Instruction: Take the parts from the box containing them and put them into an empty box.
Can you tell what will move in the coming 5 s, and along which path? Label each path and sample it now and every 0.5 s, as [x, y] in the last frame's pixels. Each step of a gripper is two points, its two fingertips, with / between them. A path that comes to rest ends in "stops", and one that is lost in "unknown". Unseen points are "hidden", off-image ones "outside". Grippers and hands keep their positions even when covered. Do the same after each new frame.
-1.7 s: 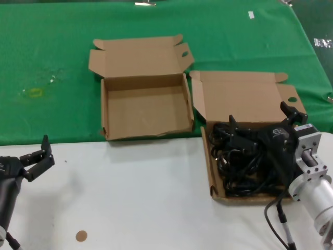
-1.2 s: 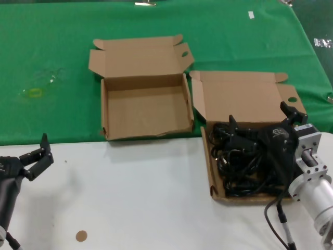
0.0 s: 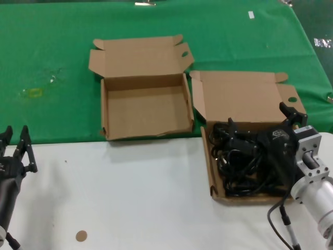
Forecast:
bundled black power cord: [253, 155] [253, 155] [253, 155] [253, 155] [253, 155] [253, 155] [253, 155] [254, 154] [254, 150] [247, 134] [215, 108]
robot's left gripper: [11, 131]/[29, 130] [16, 130]/[24, 129] stops
robot's right gripper: [232, 121]/[281, 106] [235, 123]/[282, 100] [238, 145]/[268, 102] [268, 166]/[272, 113] [280, 177]/[269, 126] [271, 178]/[259, 131] [263, 170]/[254, 136] [262, 165]/[257, 146] [262, 157]/[260, 150] [255, 140]/[253, 135] [217, 114]/[215, 108]

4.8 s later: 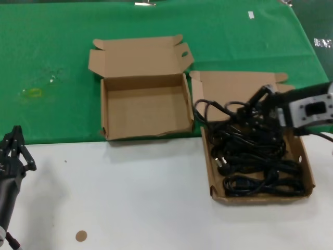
bundled black power cord: [236, 115] [184, 97] [162, 94] [145, 91] [144, 92] [144, 95] [142, 107] stops
robot's left gripper: [18, 129]/[22, 129] [18, 129]/[22, 129] [18, 129]/[22, 129] [18, 129]/[22, 129] [18, 129]/[22, 129] [18, 129]/[22, 129] [18, 129]/[22, 129] [18, 129]/[22, 129] [18, 129]/[22, 129] [11, 131]/[28, 129] [1, 133]/[37, 131]
robot's right gripper: [236, 122]/[235, 116] [185, 104]/[184, 98] [154, 96]/[152, 90] [146, 97]/[144, 92] [146, 98]/[145, 93] [146, 97]/[145, 91] [146, 98]/[143, 85] [154, 97]/[148, 65] [155, 102]/[148, 58] [145, 110]/[151, 59] [148, 110]/[170, 63]

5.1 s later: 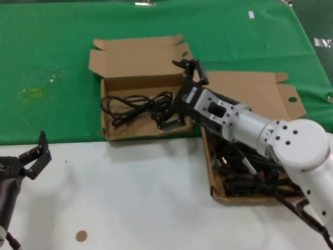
robot's left gripper: outside/[39, 132] outside/[46, 135] stops
robot's right gripper: [150, 110]/[175, 64] [172, 109]/[209, 74] [206, 113]/[252, 90] [233, 118]/[282, 105] stops

